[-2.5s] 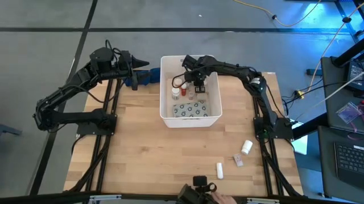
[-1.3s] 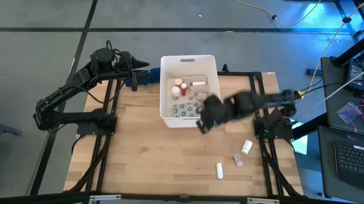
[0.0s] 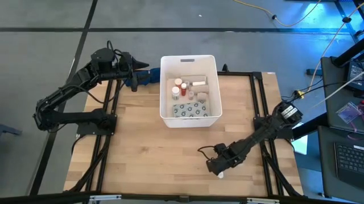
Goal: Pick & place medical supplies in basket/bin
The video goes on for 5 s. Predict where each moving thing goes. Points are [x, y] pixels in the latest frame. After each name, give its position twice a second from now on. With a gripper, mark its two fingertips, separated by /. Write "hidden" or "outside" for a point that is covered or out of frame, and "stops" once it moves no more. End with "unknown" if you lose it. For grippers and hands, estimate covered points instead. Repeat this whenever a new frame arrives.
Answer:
white cylindrical tube: [220, 171] [213, 166] [207, 124] [198, 88] hidden hidden hidden [201, 84] stops
robot's left gripper: [149, 65]/[152, 74] [149, 65]/[152, 74] [149, 65]/[152, 74] [149, 65]/[152, 74] [148, 63]/[152, 71] [144, 58]/[149, 66] stops
robot's right gripper: [217, 167]/[223, 166] [217, 165]/[218, 165] [201, 129]/[202, 127] [196, 76]/[197, 75] [198, 85]/[198, 83] [196, 87]/[196, 86] [198, 85]/[198, 83] [201, 83]/[201, 74] [189, 81]/[194, 73] [187, 119]/[194, 111] [202, 152]/[212, 147]

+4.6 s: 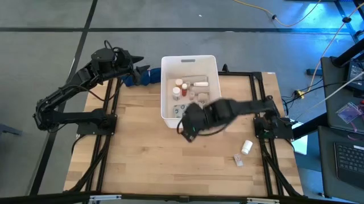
small clear container with green label: [238, 160] [238, 160] hidden [238, 159] [238, 155] [236, 149] [234, 144] [234, 145] [235, 147] hidden hidden
robot's left gripper: [144, 58]/[150, 66] [145, 59]/[150, 67] [145, 59]/[150, 67] [146, 60]/[151, 67] [148, 61]/[153, 68] [154, 64]/[159, 70] [170, 77]/[173, 83] [171, 70]/[172, 80] stops
robot's right gripper: [188, 127]/[196, 120] [208, 156]/[217, 152] [231, 167]/[241, 164] [232, 167]/[240, 163] [231, 164]/[239, 161] [227, 159]/[234, 153] [223, 162]/[229, 156] [236, 154]/[242, 146] [241, 141]/[246, 133] [240, 141]/[246, 133] [238, 150]/[243, 135]

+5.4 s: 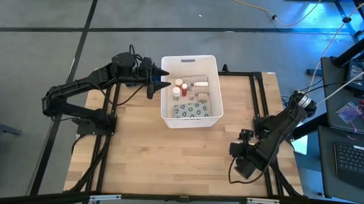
small clear container with green label: hidden hidden hidden hidden hidden [207, 147] [196, 133] [181, 136] [174, 140] stops
robot's left gripper: [169, 74]/[171, 83] [169, 74]/[171, 83] [169, 76]/[170, 85] [167, 78]/[169, 87] [167, 81]/[168, 90] [167, 97]/[163, 109] [173, 116]/[168, 129] [173, 122]/[167, 135] [173, 130]/[166, 141] [173, 133]/[166, 142] [172, 134]/[167, 142]
robot's right gripper: [236, 155]/[238, 139] [236, 152]/[236, 139] [234, 152]/[234, 140] [234, 151]/[234, 145] [230, 151]/[231, 146] [210, 153]/[211, 149] [194, 127]/[194, 122] [178, 140]/[177, 137] [171, 140]/[171, 137] stops

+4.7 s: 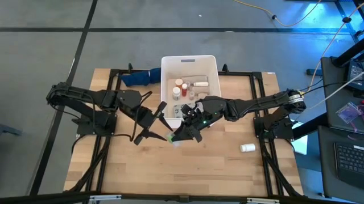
small clear container with green label: [173, 139] [172, 141] [170, 141] [163, 127] [163, 96] [172, 93] [175, 93] [174, 93] [178, 89] [181, 85] [184, 82]
robot's left gripper: [172, 133]/[166, 142] [172, 134]/[167, 141] [171, 136]/[166, 142] [160, 118]/[155, 126] [159, 91]/[157, 95] [168, 90]/[167, 93] [170, 90]/[170, 93] [170, 90]/[170, 93] [166, 86]/[164, 93] [146, 71]/[147, 77] [140, 65]/[145, 72]
robot's right gripper: [171, 137]/[170, 135] [171, 139]/[170, 135] [171, 135]/[169, 128] [176, 97]/[178, 85] [179, 97]/[182, 81] [178, 106]/[179, 89] [175, 104]/[178, 88] [176, 100]/[177, 91] [176, 100]/[177, 92] [179, 80]/[181, 74] [185, 86]/[186, 82]

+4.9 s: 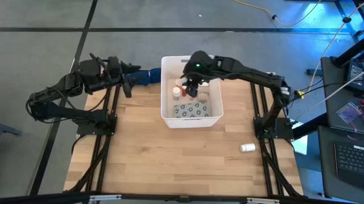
small clear container with green label: [184, 82] hidden hidden hidden hidden hidden hidden hidden [186, 97] stops
robot's left gripper: [142, 68]/[145, 75] [136, 59]/[142, 66] [135, 57]/[141, 63] [135, 56]/[140, 62] [135, 56]/[140, 62] [134, 56]/[140, 62] [134, 56]/[140, 62] [135, 57]/[141, 62] [135, 58]/[141, 64] [135, 59]/[141, 65] [139, 63]/[143, 70]
robot's right gripper: [183, 83]/[184, 79] [187, 92]/[188, 88] [188, 97]/[188, 92] [188, 99]/[188, 94] [187, 99]/[188, 94] [187, 100]/[188, 95] [187, 101]/[188, 94] [185, 96]/[188, 88] [186, 101]/[190, 92] [195, 127]/[199, 117] [224, 147]/[229, 136]

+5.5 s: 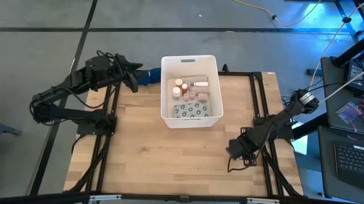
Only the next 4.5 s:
white pill bottle: hidden hidden hidden hidden [201, 98] [188, 95] [179, 98] stops
robot's left gripper: [143, 65]/[147, 71] [154, 73]/[158, 80] [156, 75]/[160, 81] [156, 76]/[160, 83] [159, 81]/[159, 90] [174, 92]/[172, 103] [182, 97]/[179, 109] [180, 98]/[176, 110] [180, 100]/[177, 111] [181, 99]/[180, 108]
robot's right gripper: [248, 155]/[247, 144] [246, 154]/[244, 144] [244, 151]/[243, 145] [234, 155]/[234, 149] [206, 129]/[207, 122] [189, 97]/[189, 86] [174, 102]/[175, 91] [173, 104]/[174, 93] [174, 105]/[174, 91] [186, 97]/[190, 81]

